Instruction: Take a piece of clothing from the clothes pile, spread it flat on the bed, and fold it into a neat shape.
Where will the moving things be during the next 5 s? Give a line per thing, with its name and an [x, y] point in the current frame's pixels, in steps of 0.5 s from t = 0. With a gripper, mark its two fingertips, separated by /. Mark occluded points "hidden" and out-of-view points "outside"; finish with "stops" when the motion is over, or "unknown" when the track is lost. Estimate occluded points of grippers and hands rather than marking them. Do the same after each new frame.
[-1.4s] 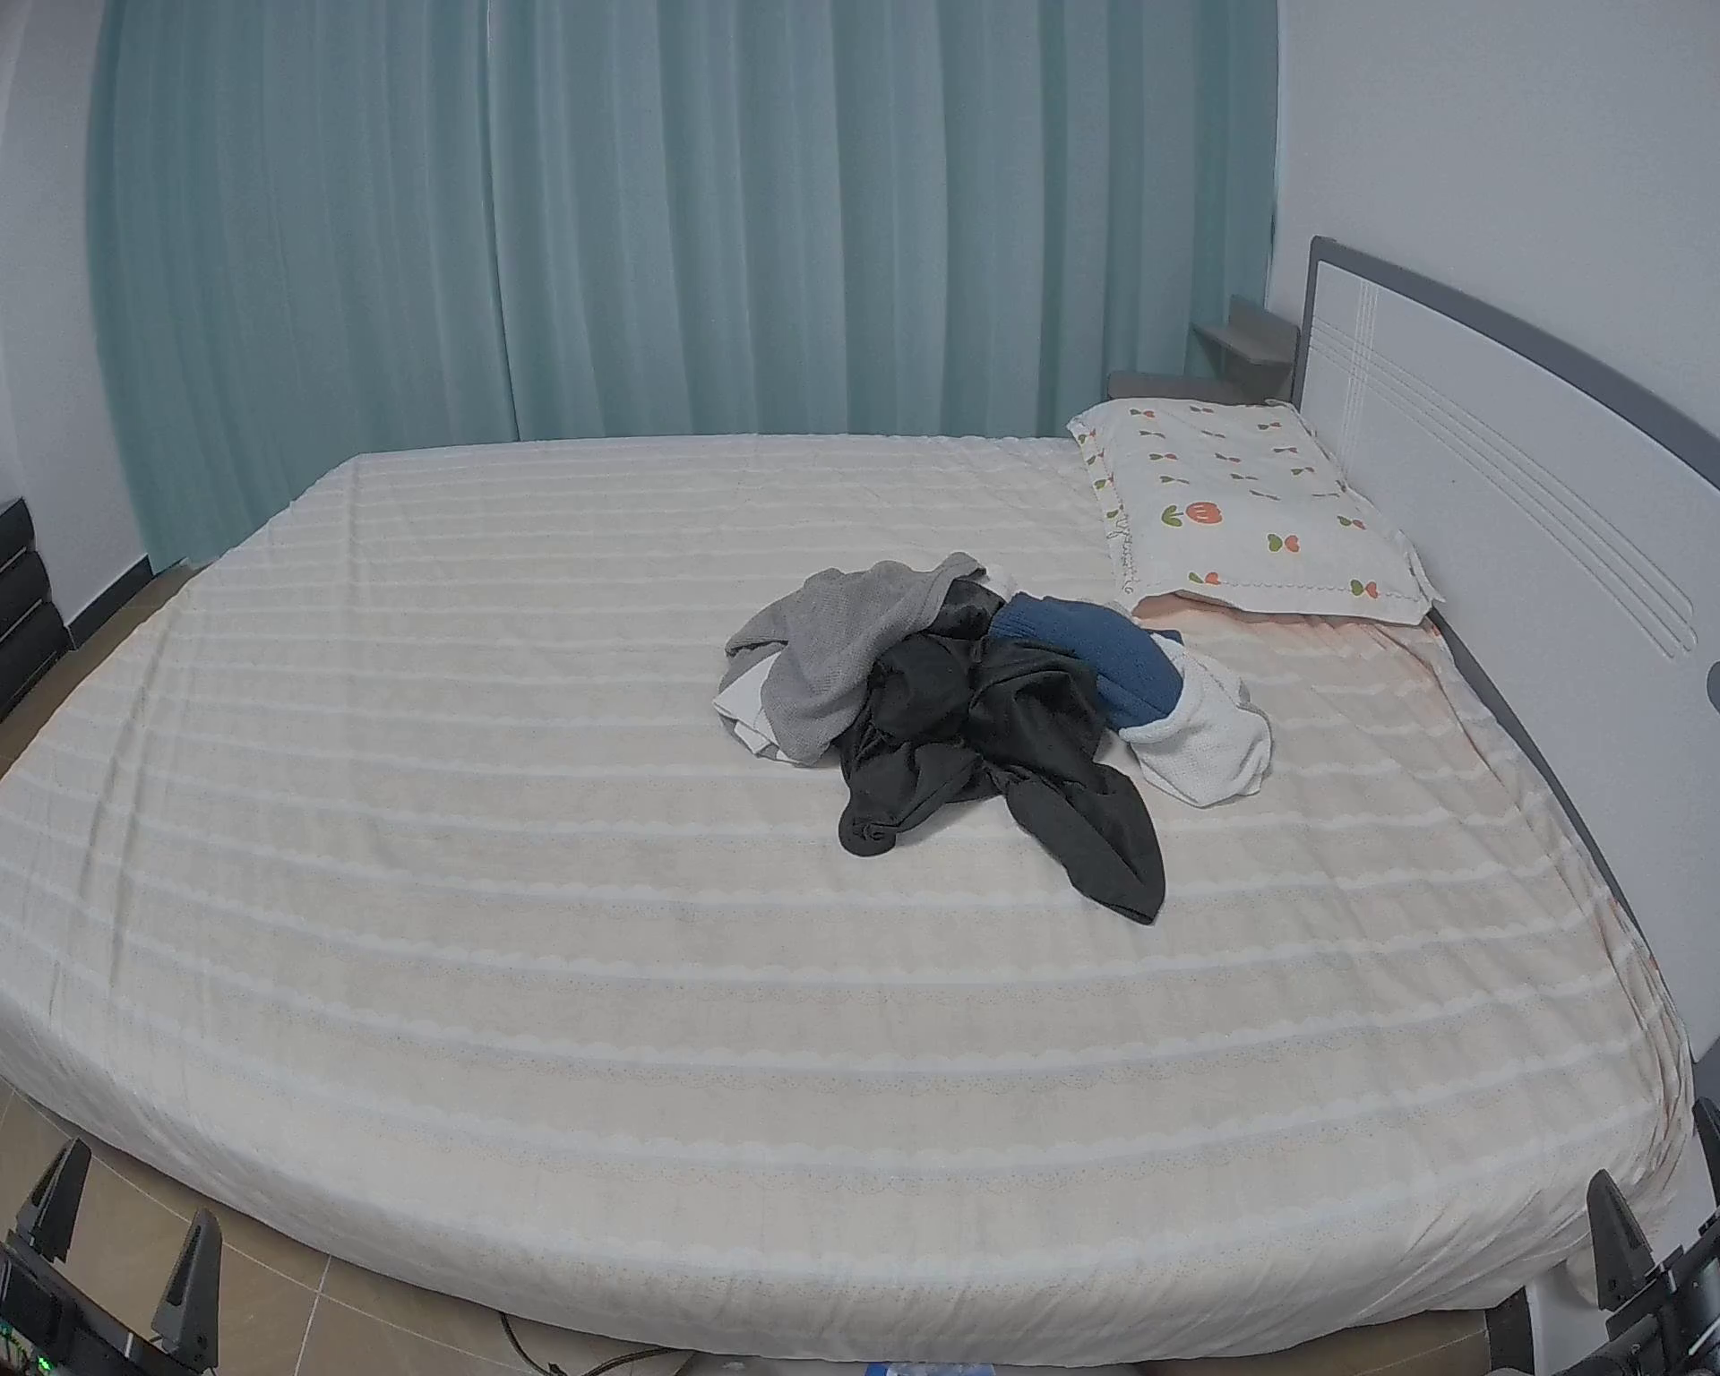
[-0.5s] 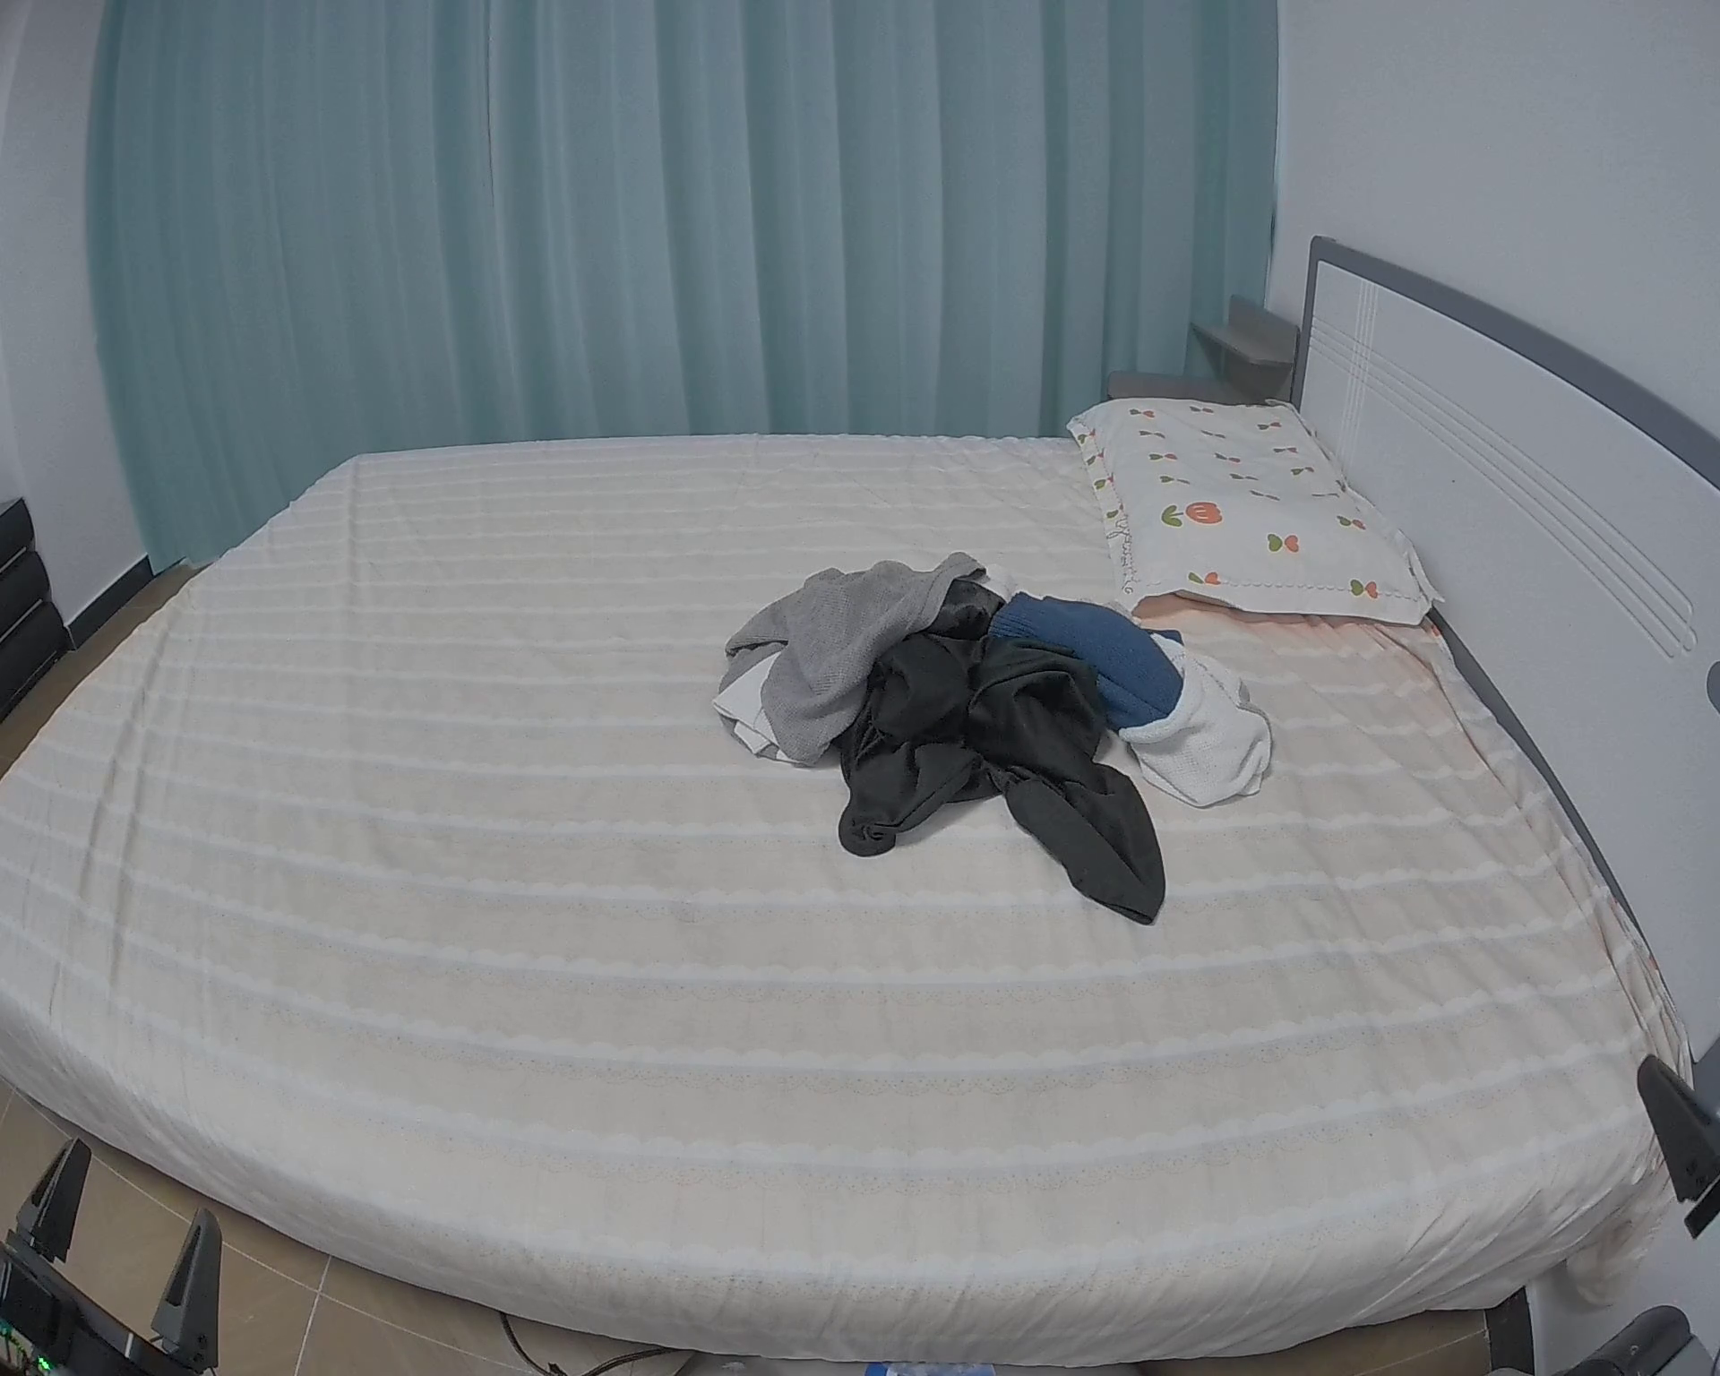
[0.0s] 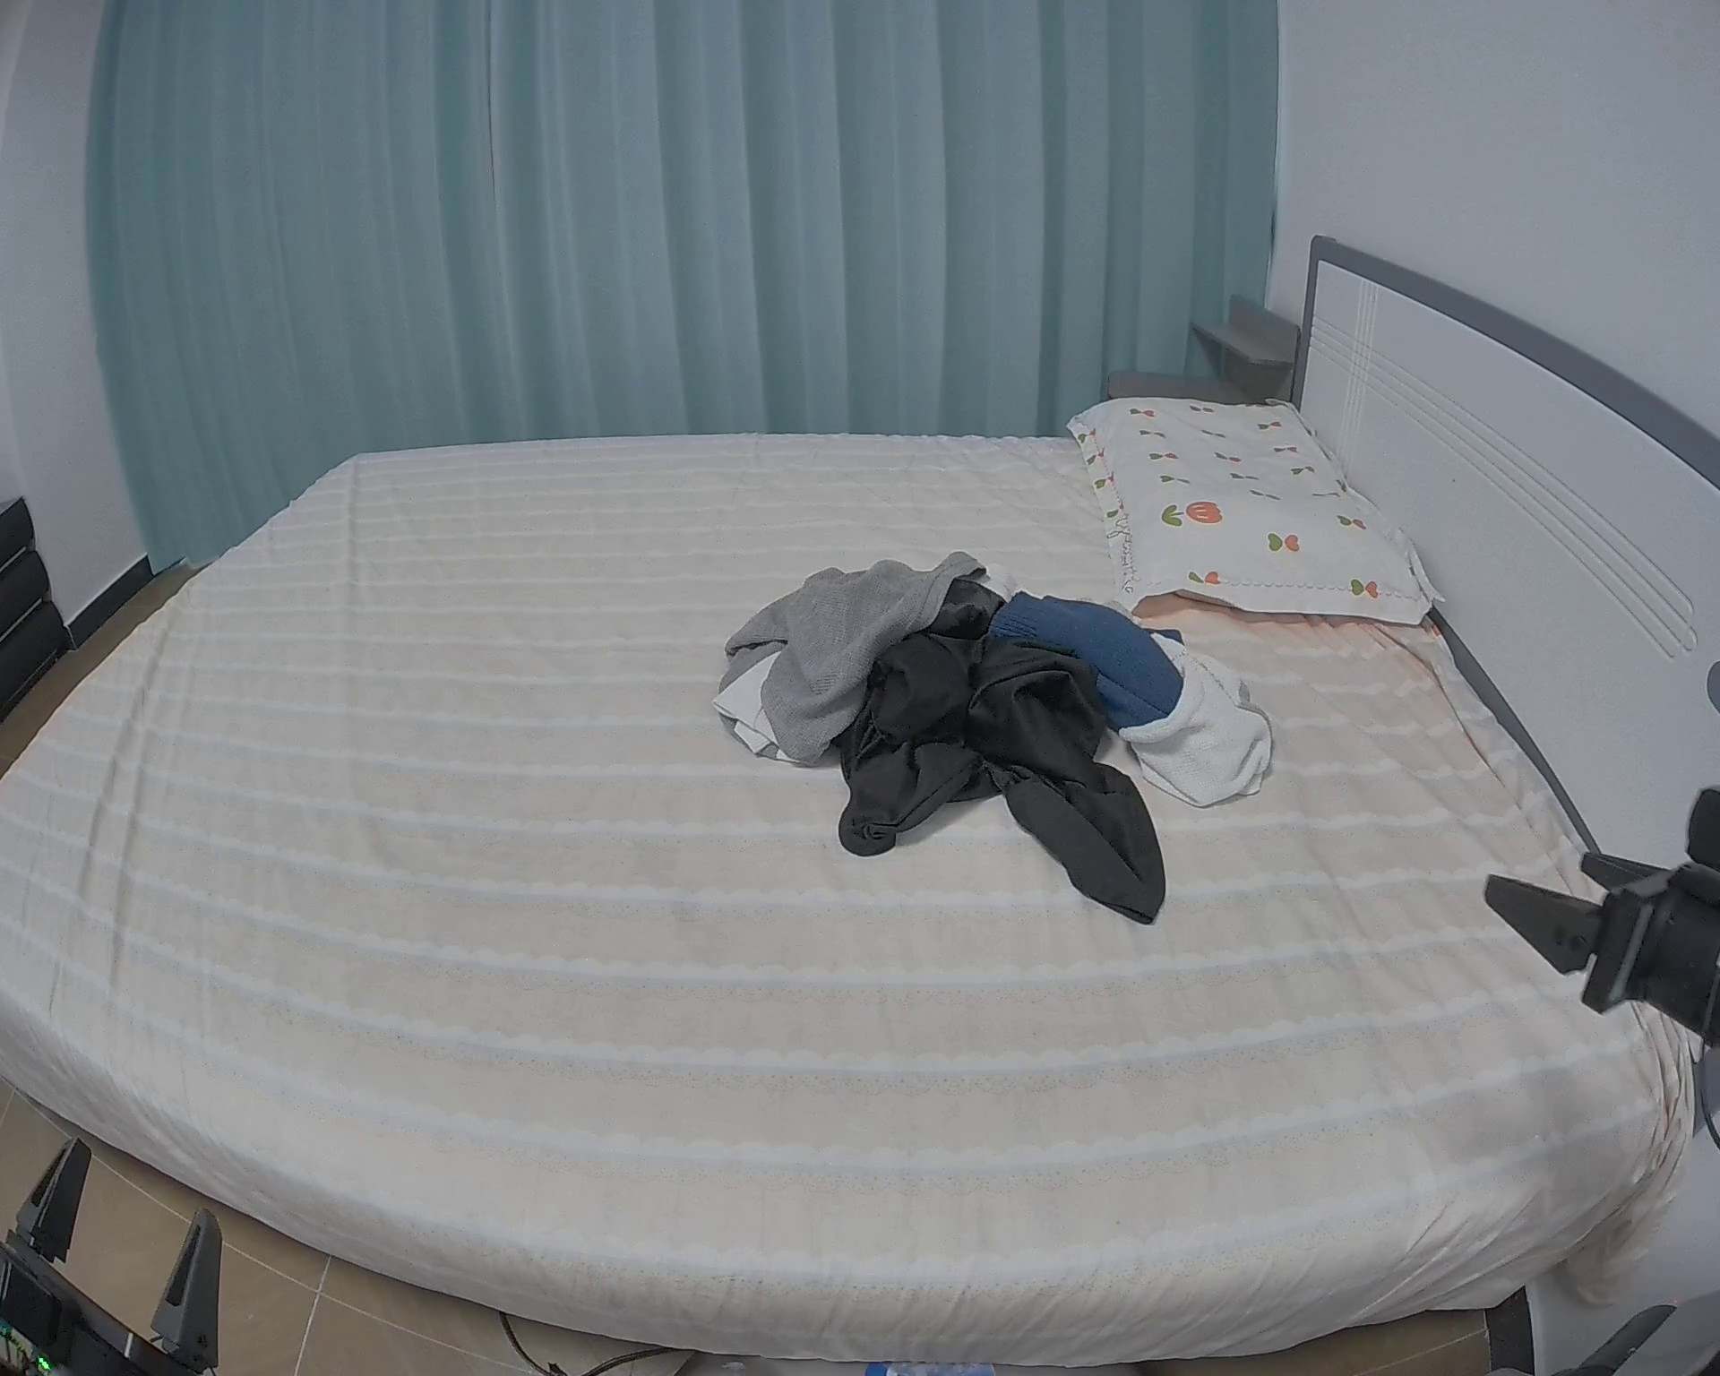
black T-shirt: [994, 750] [994, 750] [994, 750] [994, 750] [994, 747] [997, 754] [1029, 785] [1095, 815] [1136, 831] [1140, 829] [1148, 820]
robot's left gripper: [86, 1146]/[208, 1214] [86, 1146]/[208, 1214] [86, 1146]/[208, 1214] [86, 1146]/[208, 1214] [86, 1146]/[208, 1214] [87, 1146]/[208, 1214] [87, 1146]/[209, 1215] [70, 1127]/[191, 1202] [116, 1003]/[221, 1076] [353, 917]/[482, 954] [684, 906]/[819, 941]
robot's right gripper: [1479, 853]/[1572, 842] [1241, 776]/[1346, 796] [1083, 819]/[1182, 846] [1075, 843]/[1172, 868] [1115, 847]/[1121, 850] [1123, 854]/[1131, 859] [1194, 740]/[1200, 747] [1288, 601]/[1292, 610] [1315, 579]/[1319, 589] [1325, 575]/[1328, 585] [1329, 564]/[1332, 574]

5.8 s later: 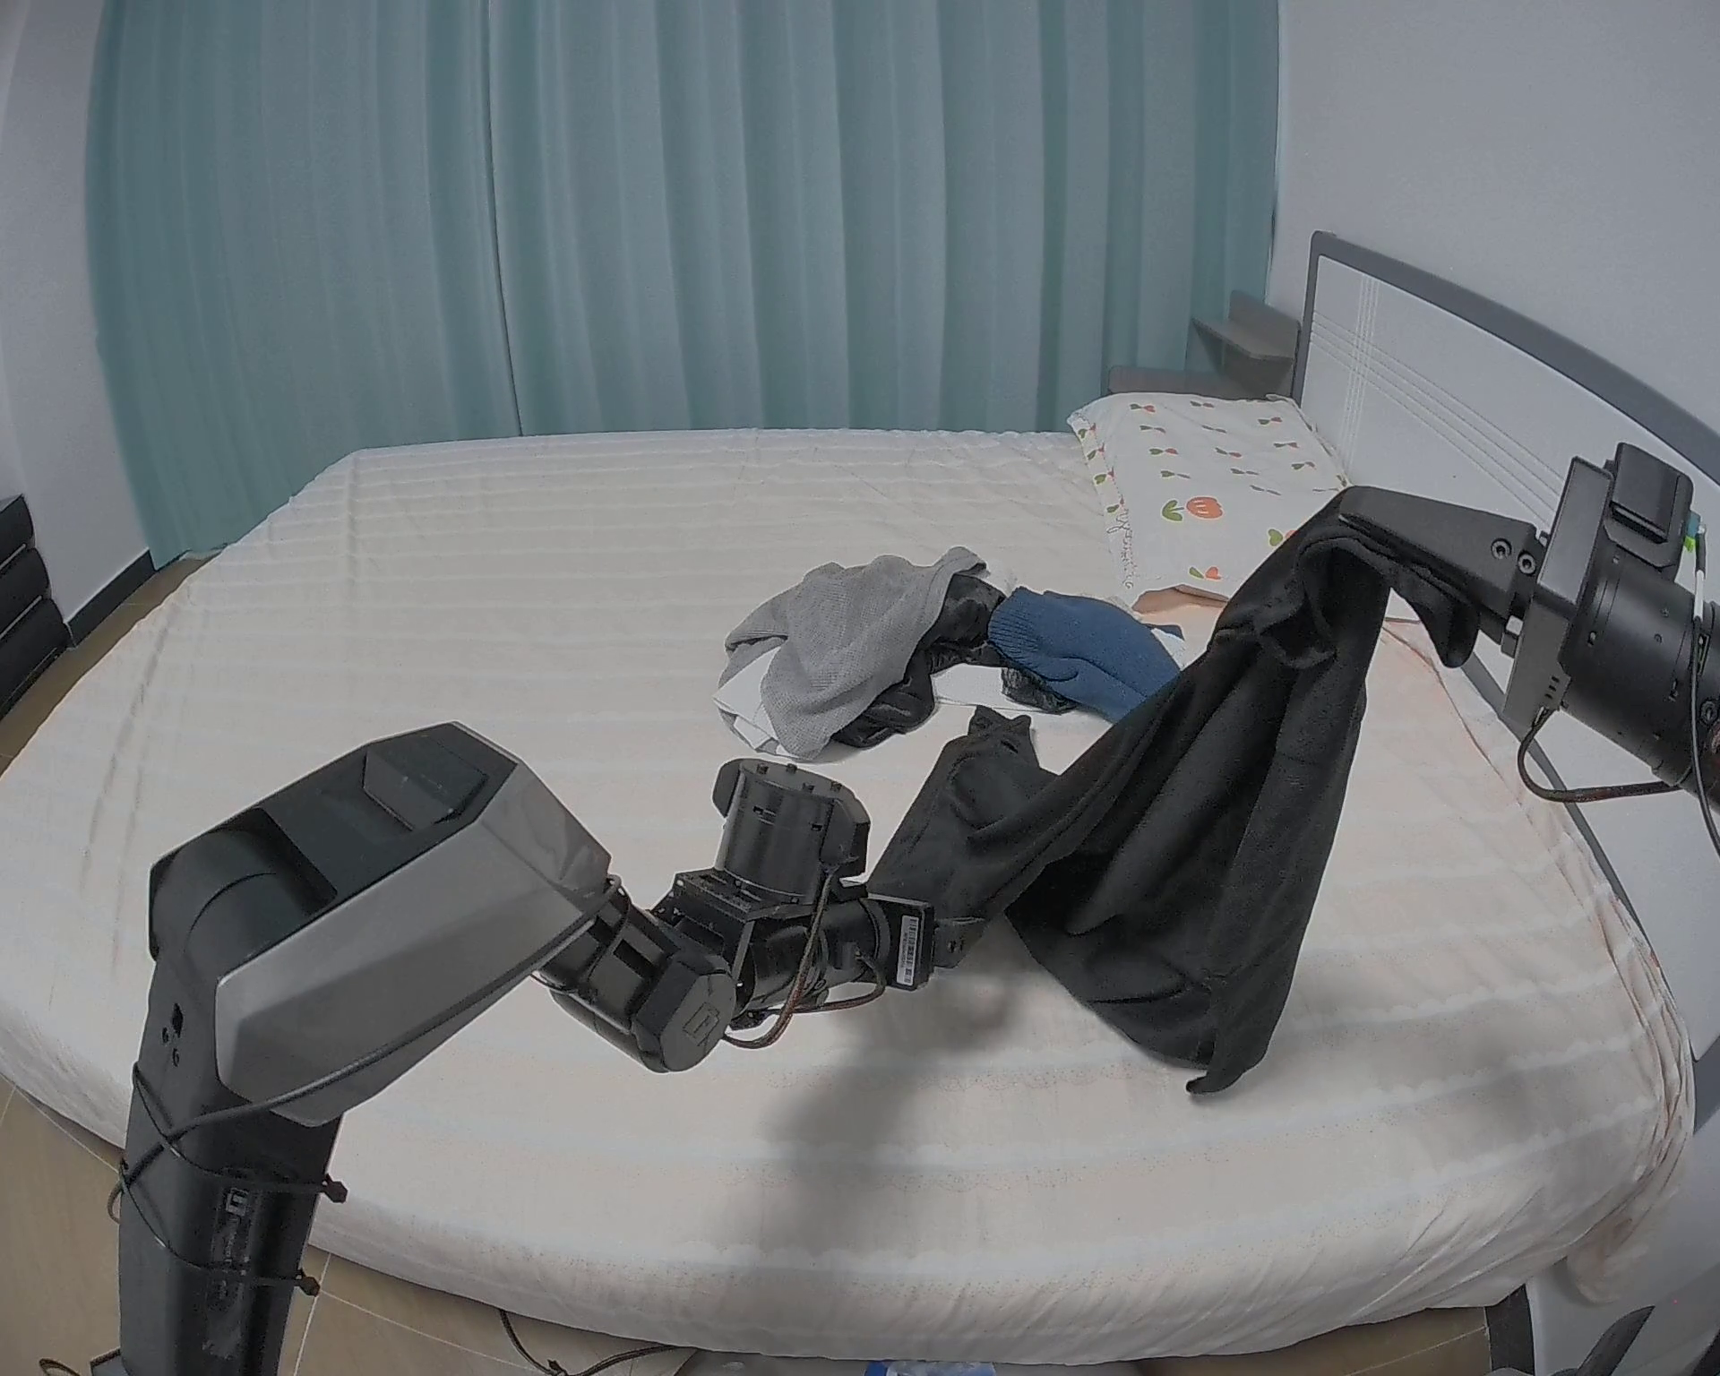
black T-shirt: [1185, 801] [1191, 782] [1185, 828] [1140, 805] [1071, 774] [1010, 893] [970, 953] [966, 936] [991, 920] [1012, 907] [1020, 899]
robot's left gripper: [855, 899]/[976, 918] [898, 890]/[967, 892] [914, 876]/[921, 875] [801, 824]/[809, 822] [688, 629]/[696, 623] [744, 802]/[750, 796] [762, 902]/[768, 897] [746, 858]/[752, 852] [734, 841]/[740, 834] [716, 821]/[722, 814] [689, 793]/[695, 786]
robot's right gripper: [1363, 473]/[1365, 485] [1351, 406]/[1353, 419] [1365, 469]/[1367, 480] [1345, 538]/[1348, 546] [1346, 381]/[1350, 390] [1208, 715]/[1212, 723] [1173, 774]/[1179, 781] [1171, 779]/[1176, 786] [1188, 762]/[1194, 768] [1196, 740]/[1202, 747] [1200, 698]/[1206, 705]

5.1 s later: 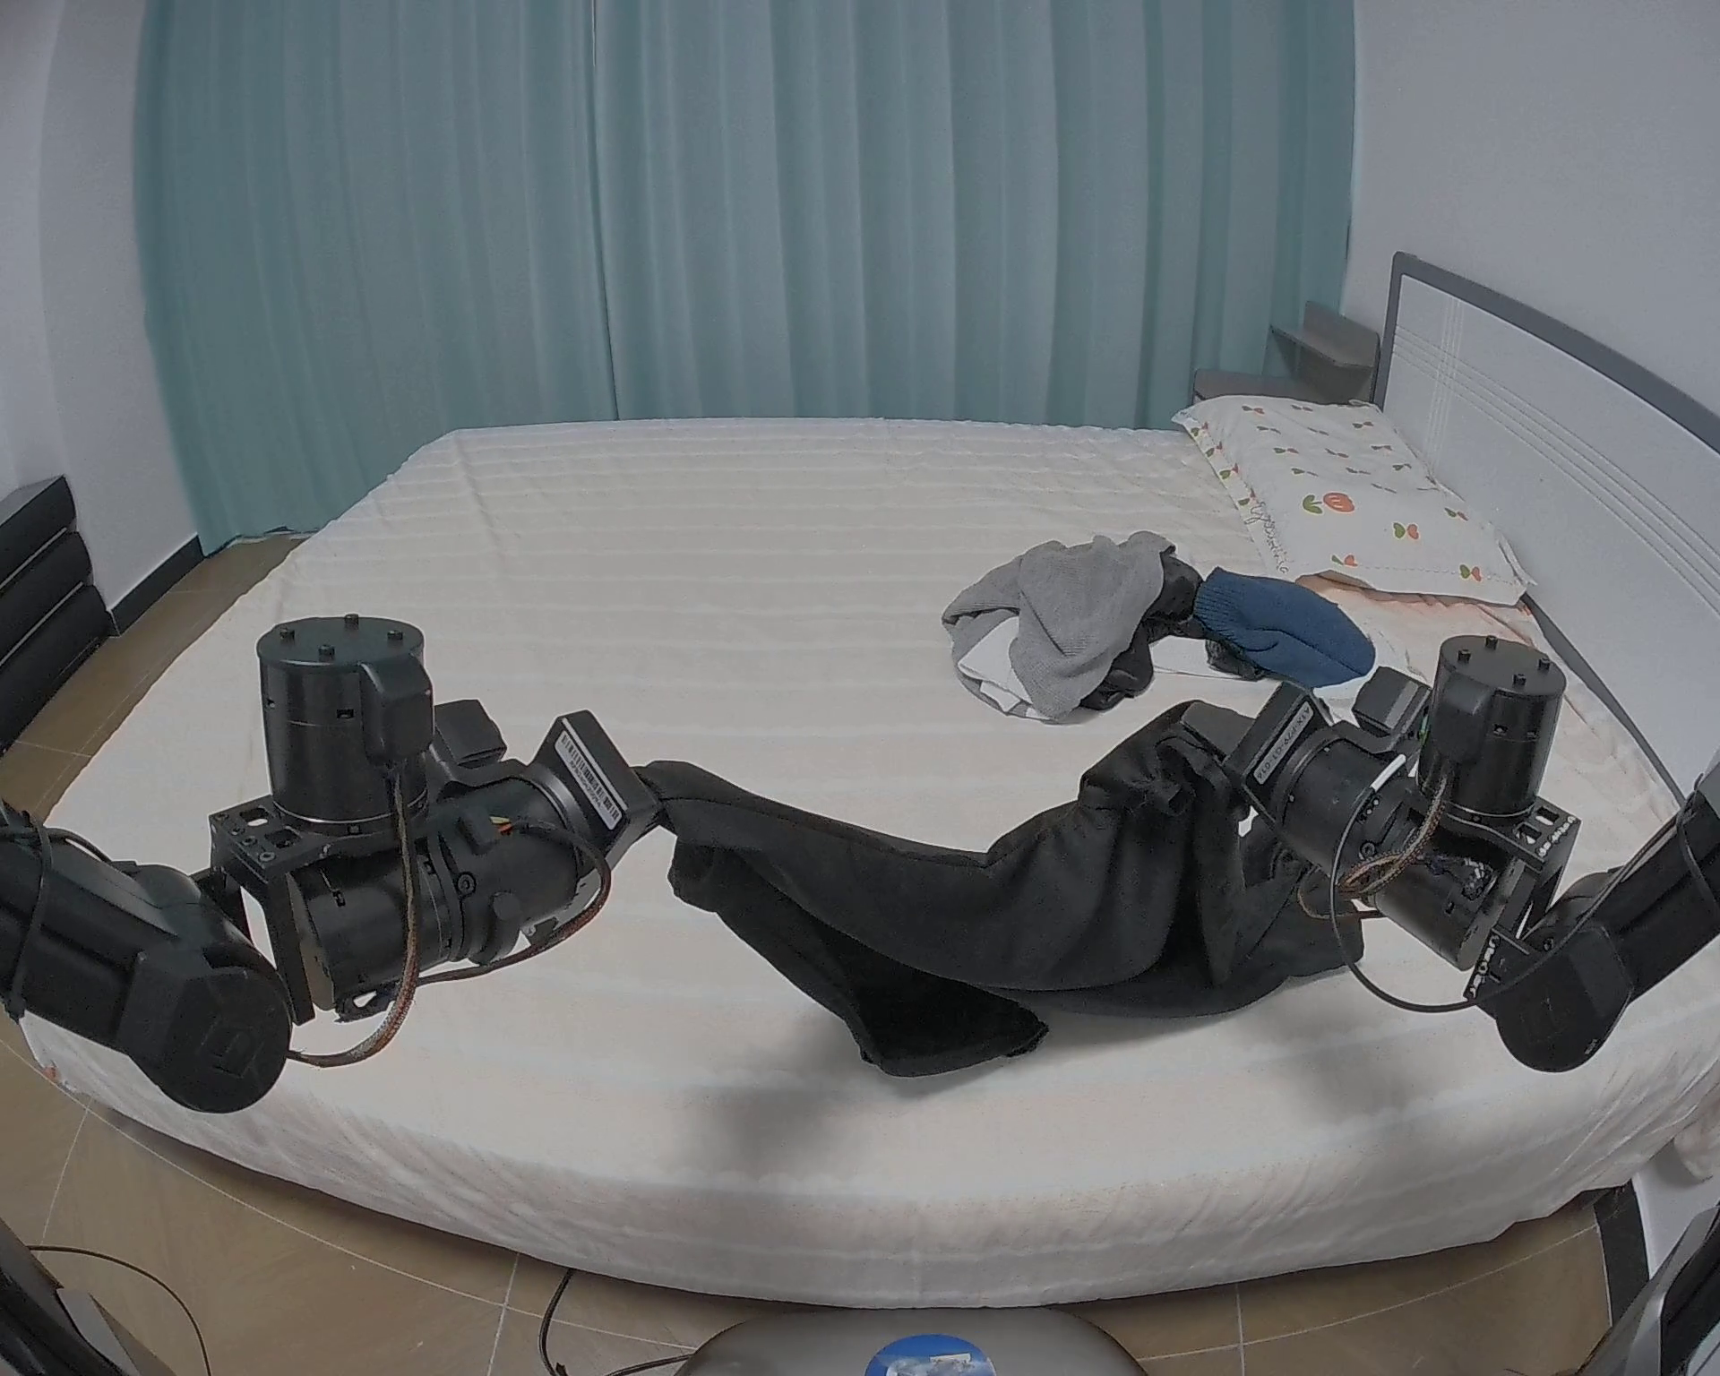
black T-shirt: [1021, 898] [1021, 899] [1012, 901] [1010, 908] [1013, 908] [1011, 880] [987, 755] [981, 735] [981, 746] [982, 801] [984, 914]
robot's left gripper: [685, 790]/[690, 783] [666, 768]/[672, 761] [660, 760]/[665, 753] [661, 769]/[666, 762] [667, 779]/[673, 772] [655, 774]/[661, 767] [523, 611]/[529, 601] [469, 396]/[475, 385] [586, 500]/[592, 492] [640, 612]/[645, 604] [697, 713]/[702, 707]
robot's right gripper: [1201, 700]/[1207, 708] [1209, 687]/[1214, 694] [1219, 672]/[1225, 680] [1221, 673]/[1226, 681] [1239, 675]/[1244, 683] [1321, 663]/[1327, 671] [1561, 295]/[1564, 309] [1494, 95]/[1500, 107] [1327, 219]/[1334, 229] [1245, 371]/[1252, 378] [1185, 536]/[1192, 541]

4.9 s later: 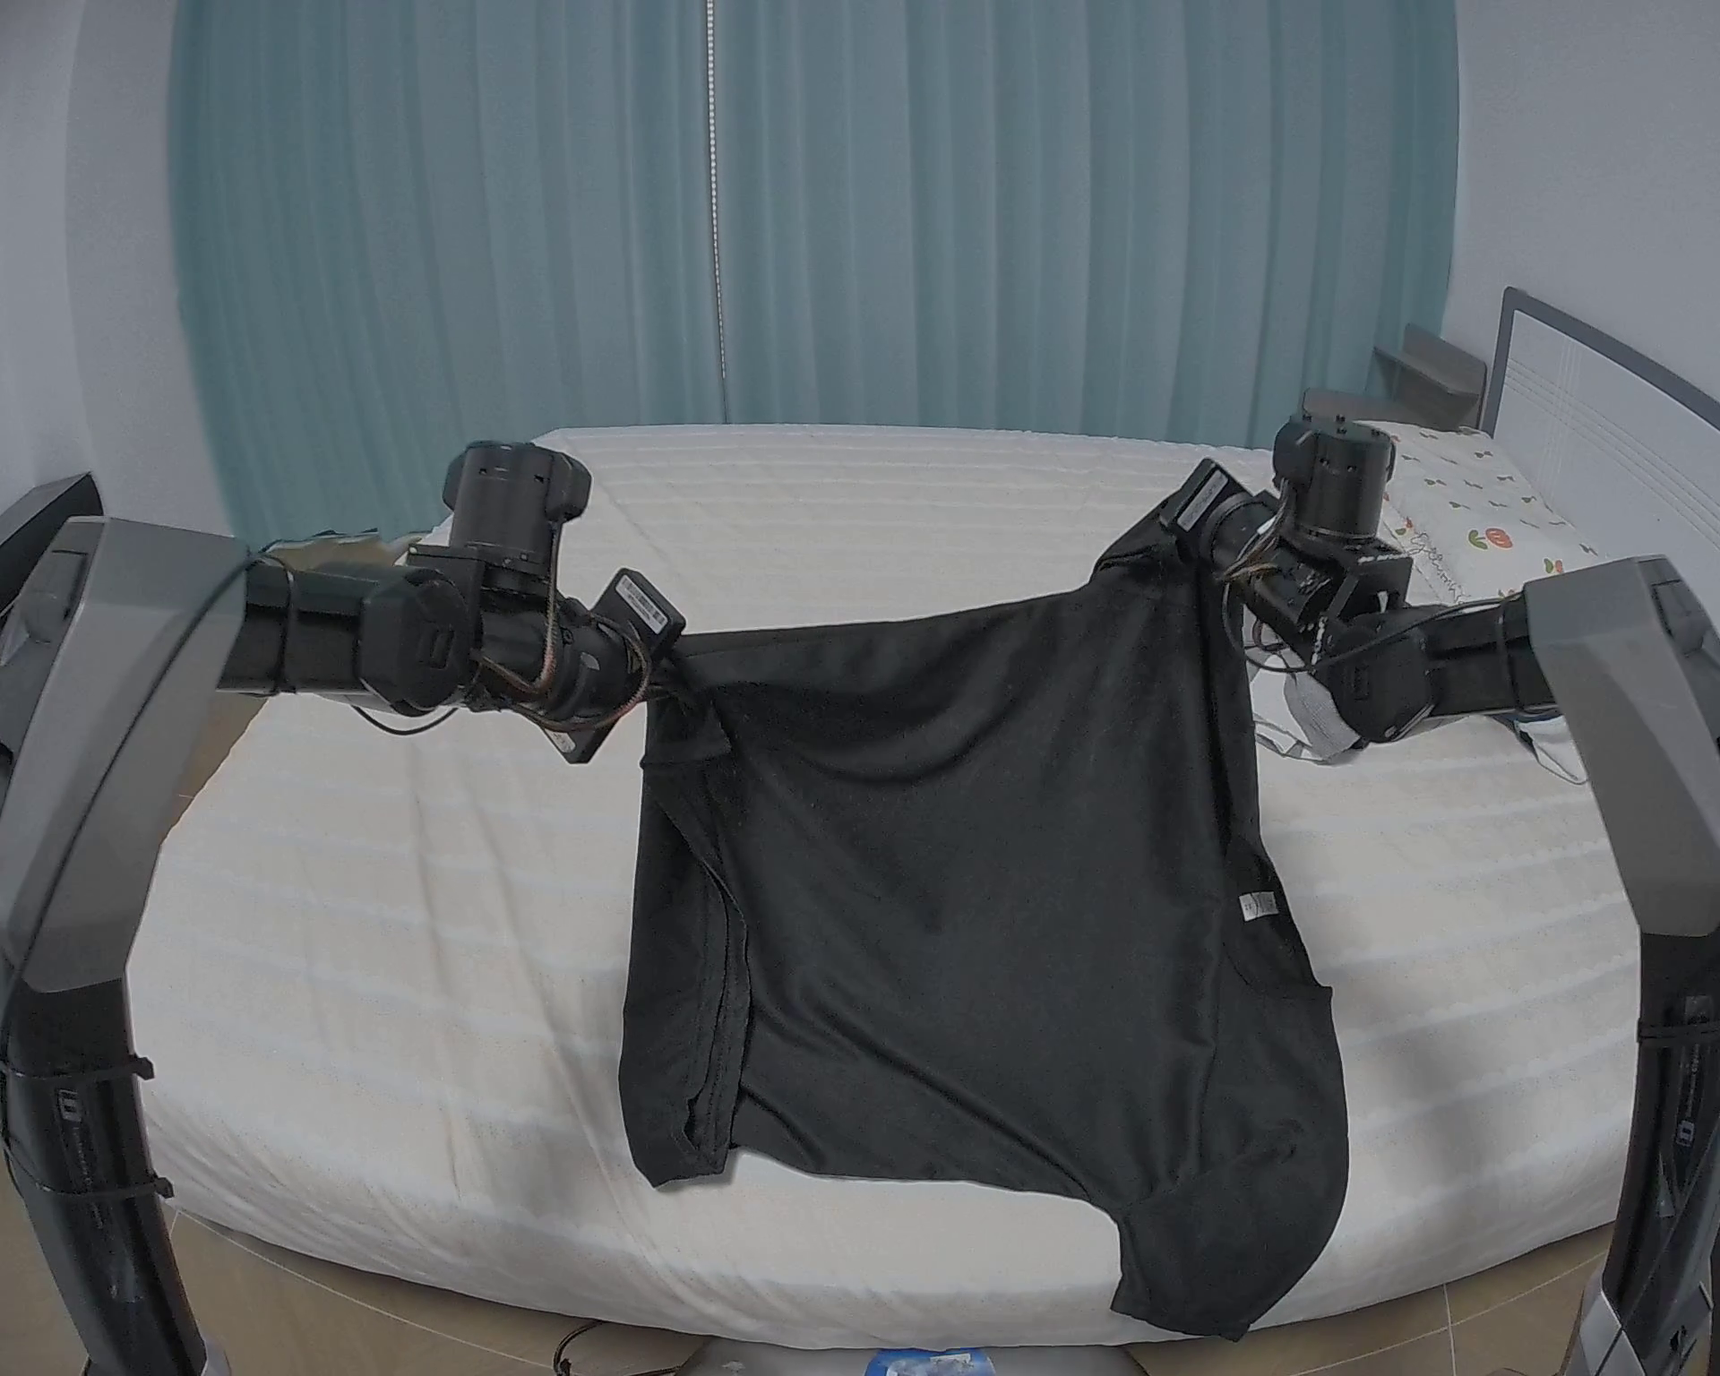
black T-shirt: [984, 898] [984, 981] [992, 997] [992, 997] [992, 997] [992, 997] [992, 997] [1000, 992] [1013, 984] [1017, 973] [1021, 962]
robot's left gripper: [686, 695]/[691, 689] [702, 791]/[757, 719] [652, 855]/[724, 762] [615, 905]/[691, 802] [606, 964]/[673, 851] [610, 992]/[661, 870] [613, 1006]/[664, 887] [613, 1015]/[667, 898] [615, 1019]/[670, 903] [616, 1020]/[670, 904] [617, 1036]/[673, 921]
robot's right gripper: [1193, 505]/[1199, 511] [1143, 625]/[1192, 661] [1191, 688]/[1269, 746] [1226, 733]/[1300, 801] [1230, 738]/[1304, 808] [1184, 794]/[1265, 850] [1180, 826]/[1252, 869] [1261, 824]/[1266, 827] [1313, 784]/[1317, 788] [1292, 754]/[1358, 814] [1288, 853]/[1360, 916]

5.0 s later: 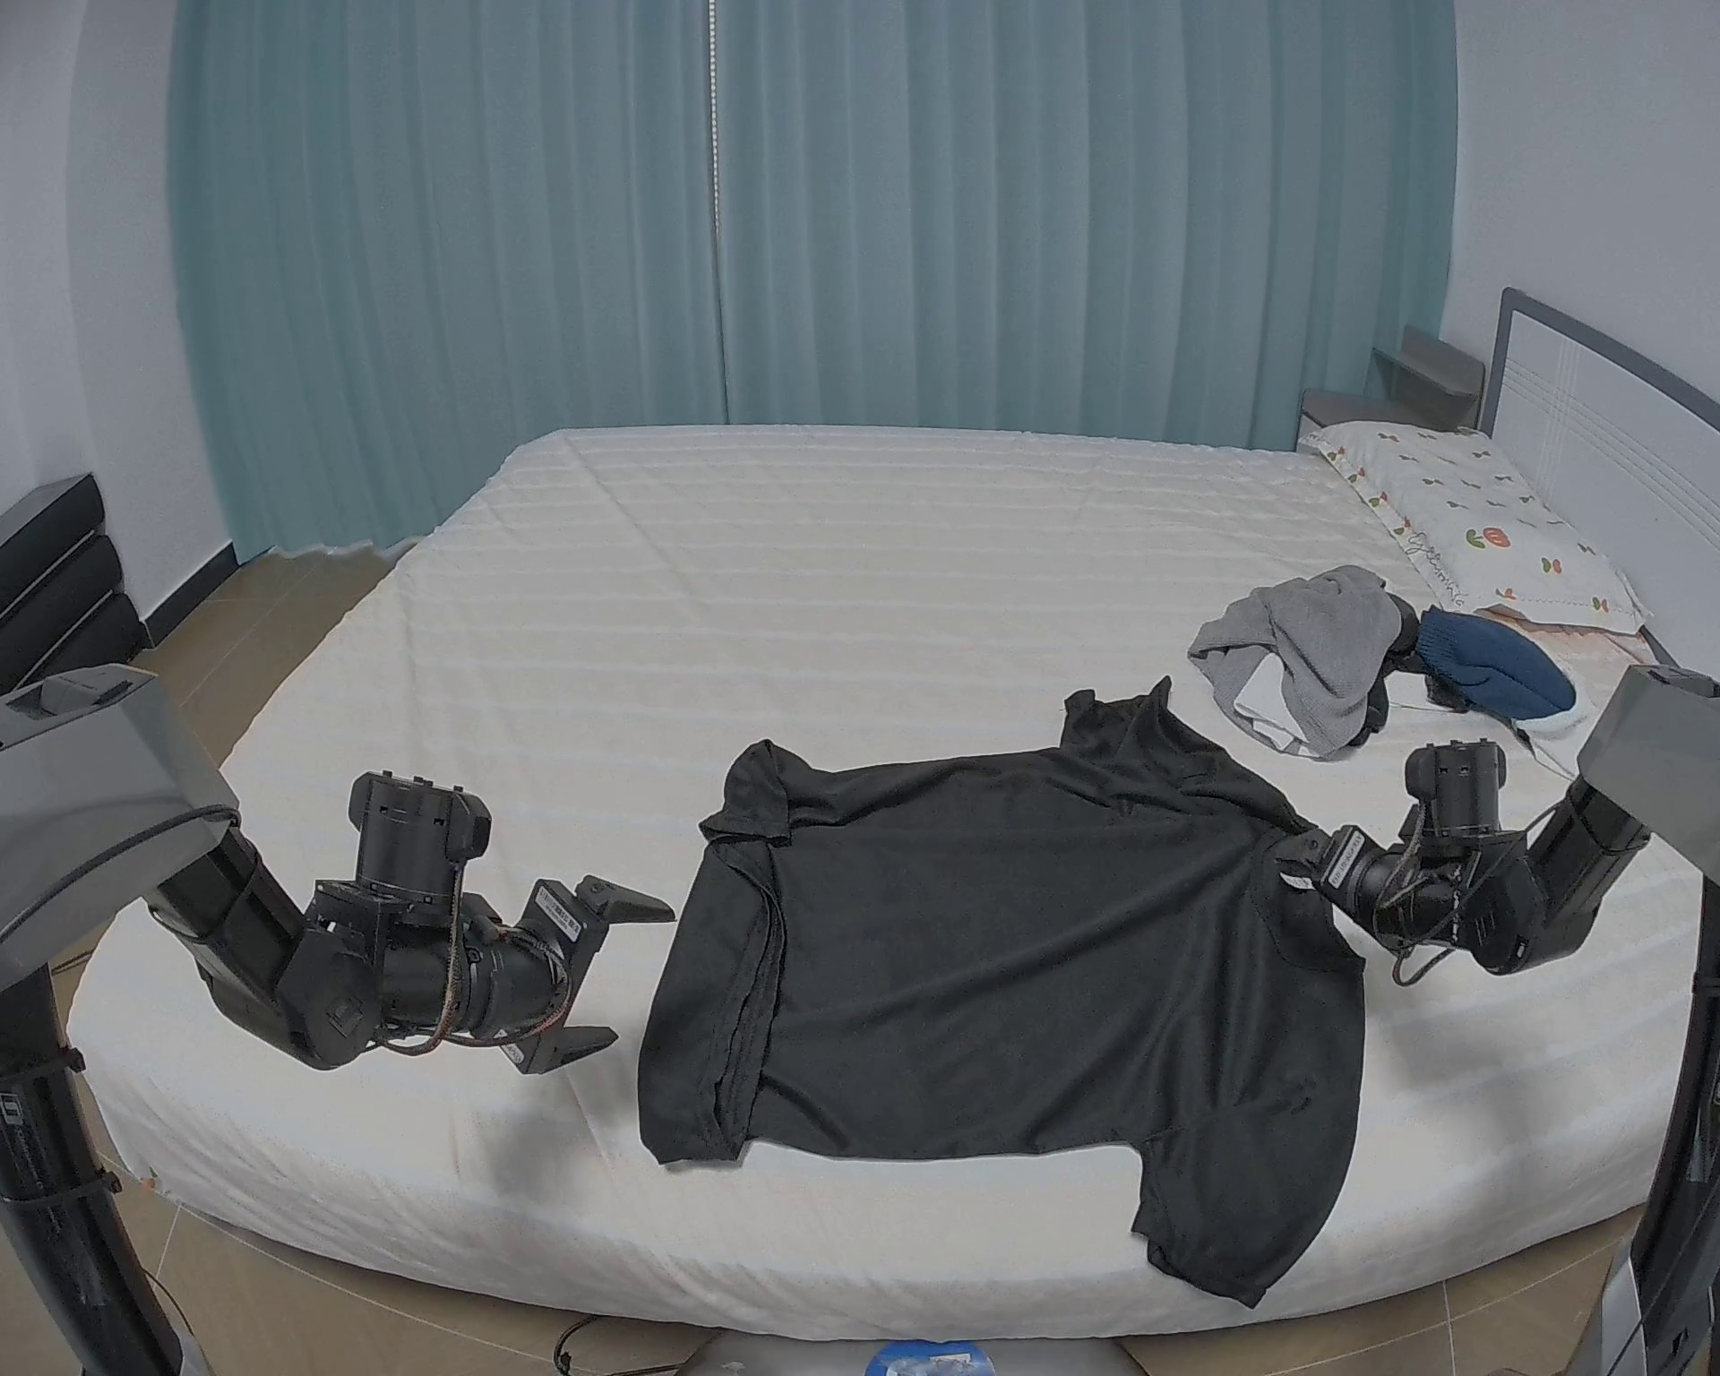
black T-shirt: [1021, 962] [1016, 927] [1016, 927] [1016, 927] [1016, 927] [1014, 927] [1009, 928] [999, 934] [992, 939] [990, 949] [991, 965]
robot's left gripper: [617, 1036]/[673, 921] [670, 1073]/[749, 970] [695, 1130]/[792, 1043] [692, 1117]/[795, 1035] [697, 1083]/[762, 1035] [659, 1047]/[665, 1042] [580, 1036]/[584, 1029] [558, 1075]/[562, 1068] [559, 1077]/[563, 1070] [555, 1112]/[559, 1106] [563, 1138]/[568, 1132]
robot's right gripper: [1288, 853]/[1360, 916] [1282, 873]/[1353, 943] [1291, 856]/[1362, 928] [1286, 851]/[1358, 923] [1289, 845]/[1361, 918] [1294, 853]/[1367, 924] [1287, 953]/[1365, 1014] [1285, 1056]/[1363, 1109] [1300, 1069]/[1314, 1079] [1368, 1095]/[1372, 1097] [1390, 1102]/[1395, 1103]

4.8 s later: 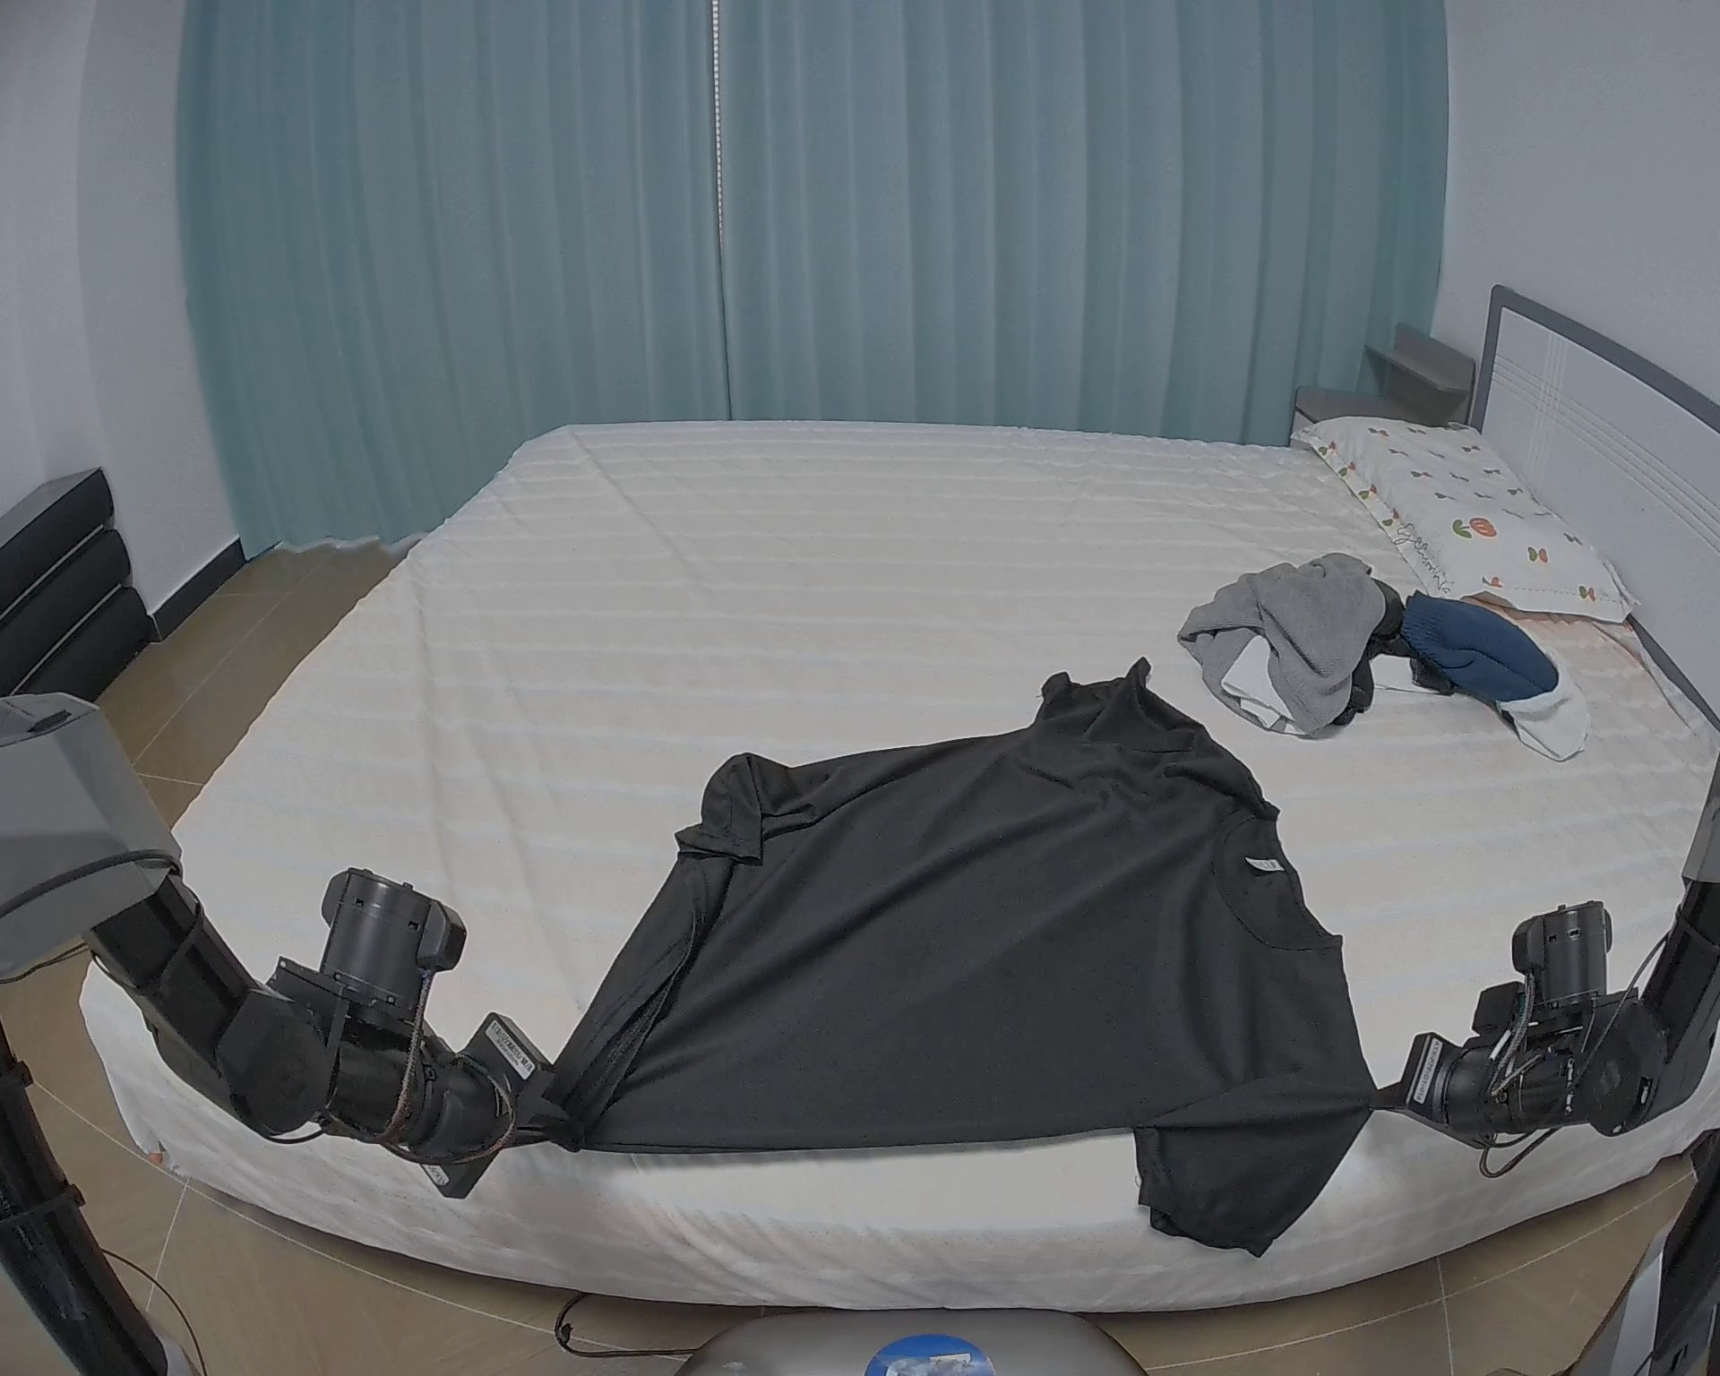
black T-shirt: [986, 962] [997, 970] [997, 986] [997, 1001] [996, 1017] [994, 1034] [992, 1051] stops
robot's left gripper: [561, 1131]/[565, 1125] [550, 1161]/[587, 1118] [530, 1164]/[610, 1063] [532, 1135]/[608, 1030] [532, 1122]/[604, 1014] [536, 1081]/[606, 971] [595, 954]/[663, 844] [719, 924]/[797, 827] [736, 936]/[819, 852] [644, 851]/[710, 763] [557, 818]/[608, 725]
robot's right gripper: [1383, 1089]/[1387, 1091] [1393, 1111]/[1404, 1114] [1367, 1041]/[1447, 1080] [1376, 997]/[1453, 1043] [1369, 997]/[1446, 1042] [1333, 1002]/[1407, 1057] [1306, 989]/[1374, 1057] [1296, 996]/[1366, 1065] [1305, 996]/[1374, 1065] stops

